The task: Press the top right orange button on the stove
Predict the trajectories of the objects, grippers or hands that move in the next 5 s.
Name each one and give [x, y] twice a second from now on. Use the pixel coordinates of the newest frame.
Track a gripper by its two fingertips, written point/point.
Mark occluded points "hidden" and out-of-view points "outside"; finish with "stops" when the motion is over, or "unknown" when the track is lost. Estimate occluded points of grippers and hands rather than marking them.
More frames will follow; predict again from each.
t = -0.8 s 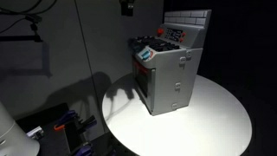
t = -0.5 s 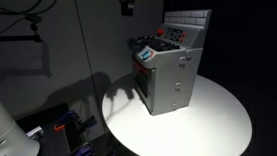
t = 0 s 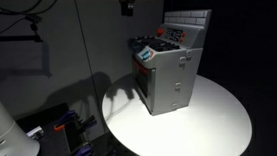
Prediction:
gripper: [129, 16]/[124, 16] [132, 17]/[127, 16] [143, 18]/[137, 18] [159, 16]/[153, 18] [168, 22]/[162, 23] [170, 21]/[165, 23] [170, 22]/[165, 23] [175, 25]/[170, 25] [180, 29]/[174, 28] [181, 31]/[177, 30] [182, 34]/[178, 32]

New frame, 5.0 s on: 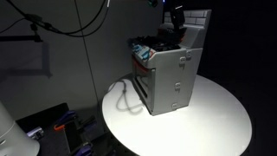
gripper: [182, 34]/[178, 32] [183, 36]/[179, 34] [184, 36]/[180, 34] [184, 36]/[181, 34] [185, 37]/[181, 34] [185, 37]/[182, 34] [187, 37]/[183, 35] [184, 37]/[180, 35] [171, 31]/[168, 31] [156, 21]/[151, 22] [149, 10]/[141, 10]

